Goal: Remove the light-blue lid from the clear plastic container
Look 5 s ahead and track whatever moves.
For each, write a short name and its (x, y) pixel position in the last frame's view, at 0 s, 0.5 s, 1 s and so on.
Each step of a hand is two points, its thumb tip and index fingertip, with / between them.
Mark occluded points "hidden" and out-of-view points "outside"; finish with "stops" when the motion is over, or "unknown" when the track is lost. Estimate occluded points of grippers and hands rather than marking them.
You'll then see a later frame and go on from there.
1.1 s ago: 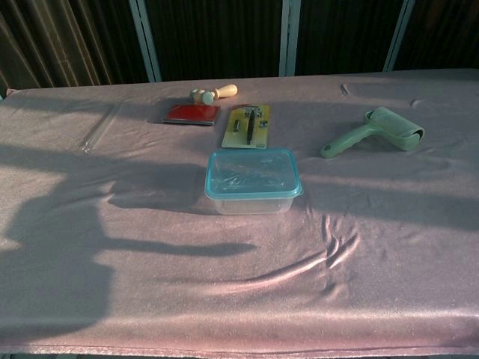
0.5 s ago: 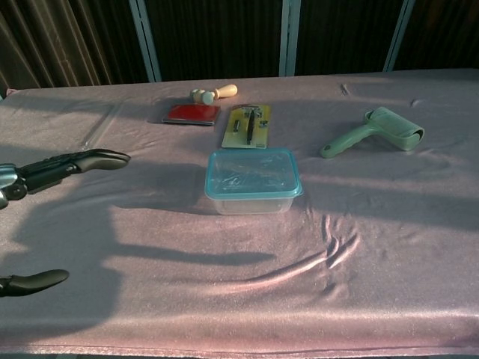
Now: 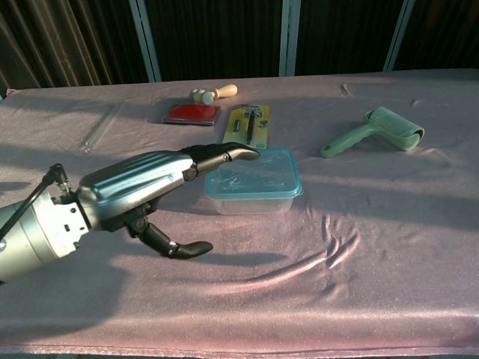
light-blue plastic lid: (253, 173) (253, 173) (253, 173) (251, 171) (255, 173) (263, 178) (266, 184) stops
clear plastic container: (253, 183) (253, 183) (253, 183) (251, 181) (254, 183) (262, 188) (266, 194) stops
left robot hand: (212, 246)/(260, 156) (241, 221)/(275, 144) (243, 209)/(270, 141) (239, 203)/(261, 141) (241, 208)/(261, 145) (249, 215)/(267, 148) (251, 221)/(272, 153) (251, 222)/(272, 155) (251, 224)/(272, 156) stops
right robot hand: outside outside outside outside outside (478, 221)/(439, 146) (391, 223)/(356, 179) (324, 215)/(310, 188) (306, 218)/(296, 197) (302, 216)/(293, 195) (303, 202)/(296, 182)

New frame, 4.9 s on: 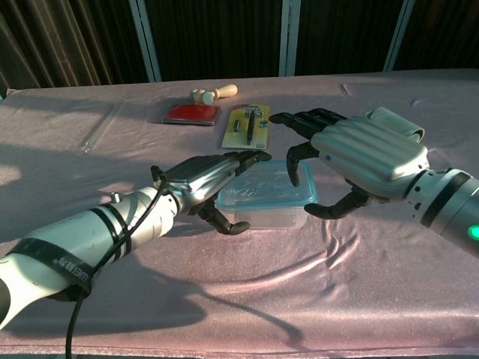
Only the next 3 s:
light-blue plastic lid: (266, 185) (264, 177) (265, 178) (274, 163) (303, 147) (362, 155) (389, 174)
left robot hand: (250, 225)/(271, 158) (247, 227)/(269, 159) (247, 227)/(271, 157) (250, 216)/(272, 143) (226, 198)/(247, 133) (189, 197)/(214, 132) (164, 210)/(195, 142)
right robot hand: (304, 207)/(296, 186) (299, 182)/(294, 165) (291, 187)/(298, 177) (297, 176)/(309, 166) (327, 161)/(342, 153) (379, 173)/(396, 168) (411, 202)/(387, 161)

